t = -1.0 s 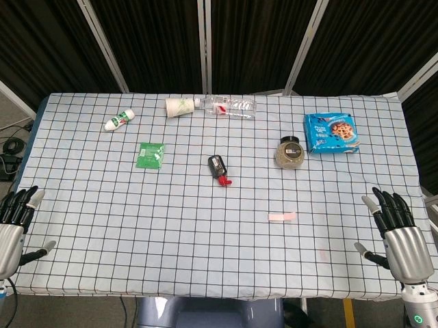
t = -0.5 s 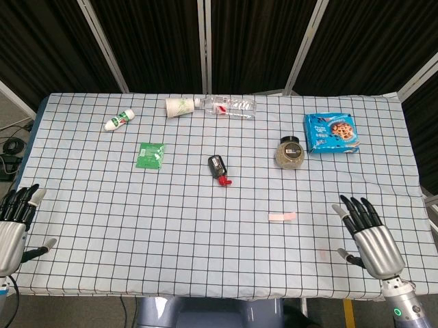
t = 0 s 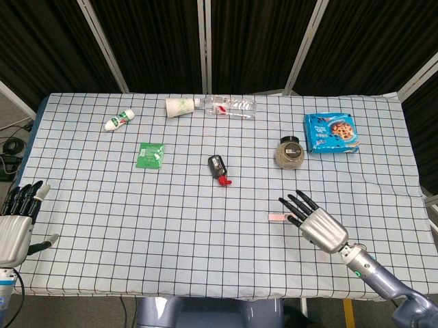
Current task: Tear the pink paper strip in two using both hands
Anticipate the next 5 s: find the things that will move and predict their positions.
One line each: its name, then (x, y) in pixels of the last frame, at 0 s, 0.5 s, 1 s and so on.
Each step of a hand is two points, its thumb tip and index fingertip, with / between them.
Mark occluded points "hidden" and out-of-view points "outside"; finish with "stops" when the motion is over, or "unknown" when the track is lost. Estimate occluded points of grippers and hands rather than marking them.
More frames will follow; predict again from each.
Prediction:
pink paper strip: (282, 217) (282, 217) (282, 217) (282, 217) (281, 217) (274, 216) (252, 210) (226, 201) (210, 199) (203, 199) (199, 200)
left robot hand: (58, 236)/(49, 186) (57, 236)/(48, 187) (56, 236)/(48, 187) (57, 237)/(50, 187) (58, 237)/(52, 187) (66, 234)/(60, 184) (93, 224)/(92, 178) (132, 215)/(138, 177) (161, 211)/(168, 186) (179, 209)/(183, 193) (187, 208)/(190, 199)
right robot hand: (300, 232)/(287, 219) (285, 226)/(272, 219) (286, 224)/(277, 217) (286, 222)/(280, 217) (286, 220)/(282, 218) (278, 218)/(274, 215) (257, 208)/(253, 205) (233, 197)/(231, 194) (218, 194)/(217, 192) (209, 195)/(208, 192) (206, 196)/(205, 193)

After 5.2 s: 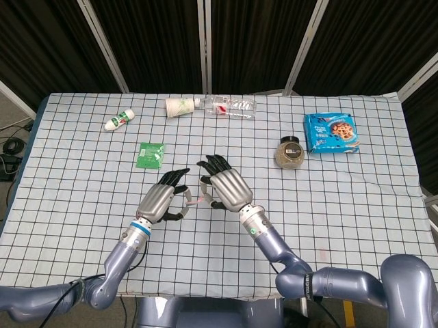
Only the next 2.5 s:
pink paper strip: (199, 201) (196, 204) (188, 201) (174, 198) (174, 195) (179, 198)
short pink paper piece: hidden hidden (205, 196) (227, 185) (246, 187) (234, 190)
left robot hand: (188, 207)/(190, 202) (188, 206)/(189, 203) (181, 203)/(182, 200) (166, 200)/(167, 194) (153, 205)/(153, 180) (124, 199)/(117, 153)
right robot hand: (206, 196)/(205, 193) (204, 198)/(203, 195) (208, 195)/(207, 192) (232, 184)/(229, 180) (265, 189)/(257, 171) (306, 191)/(293, 148)

